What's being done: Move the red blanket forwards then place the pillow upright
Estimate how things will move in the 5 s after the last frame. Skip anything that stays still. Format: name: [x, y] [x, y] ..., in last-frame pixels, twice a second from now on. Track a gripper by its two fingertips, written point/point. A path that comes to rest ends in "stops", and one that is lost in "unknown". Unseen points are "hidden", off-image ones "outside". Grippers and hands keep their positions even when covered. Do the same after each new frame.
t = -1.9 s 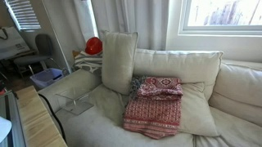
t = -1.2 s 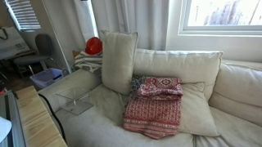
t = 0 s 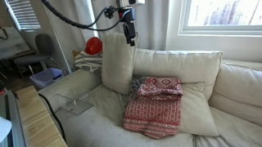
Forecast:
red patterned blanket: [153, 106] [153, 106] [153, 106] [153, 106] [153, 106] [153, 106] [153, 106] [153, 106] [153, 107] [152, 109] [151, 111]
gripper: [133, 46]/[129, 44] [141, 50]/[137, 47] [140, 52]/[136, 49] [140, 69]/[137, 63] [146, 77]/[143, 71] [148, 81]/[145, 75] [147, 84]/[145, 79] [146, 83]/[145, 81] [147, 82]/[147, 81] [143, 83]/[143, 83] [134, 92]/[133, 92]

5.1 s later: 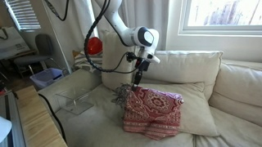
red patterned blanket: [151, 111] [150, 117] [148, 123] [147, 129] stops
gripper: [134, 91]/[134, 91] [134, 91]/[134, 91] [132, 118]/[132, 118] [128, 136]/[128, 136] [131, 127]/[130, 124] [137, 111]/[136, 109] [134, 95]/[133, 91] [134, 94]/[133, 89] [135, 89]/[135, 82] [141, 92]/[142, 84] [141, 88]/[141, 80]

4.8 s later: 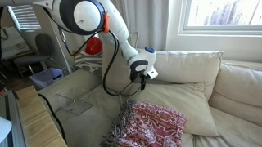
gripper: [142, 89]/[142, 81] [138, 90]/[138, 82] [137, 95]/[136, 89] [137, 95]/[136, 93] [136, 95]/[136, 94] [128, 95]/[126, 91] [128, 95]/[124, 90] [130, 93]/[122, 90] [132, 95]/[124, 93] [134, 97]/[127, 98] [134, 97]/[127, 99]

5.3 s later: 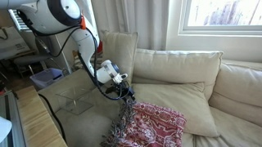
beige pillow: [172, 107] [172, 107] [172, 107] [172, 107] [172, 107] [173, 107] [176, 106] [179, 105] [181, 103] [183, 101] [185, 96]
gripper: [134, 99]/[127, 101] [135, 103]/[127, 106] [133, 105]/[126, 108] [131, 108]/[129, 108] [130, 108]/[129, 108] [134, 106]/[134, 106] [139, 100]/[138, 100] [144, 90]/[144, 90] [147, 86]/[147, 86] [151, 78]/[151, 78] [163, 63]/[163, 63]

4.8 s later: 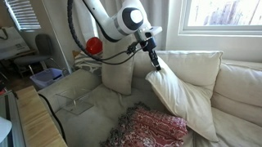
beige pillow: [186, 99] [185, 92] [183, 83] [183, 72] [179, 61] [170, 59] [165, 69] [162, 71] stops
gripper: [159, 70]/[159, 70] [169, 51]/[169, 51] [171, 38]/[171, 38] [174, 23]/[174, 23] [175, 10]/[175, 10] [168, 11]/[168, 11] [157, 39]/[157, 39] [151, 38]/[151, 38] [152, 39]/[152, 36] [152, 42]/[152, 34] [148, 38]/[145, 30]

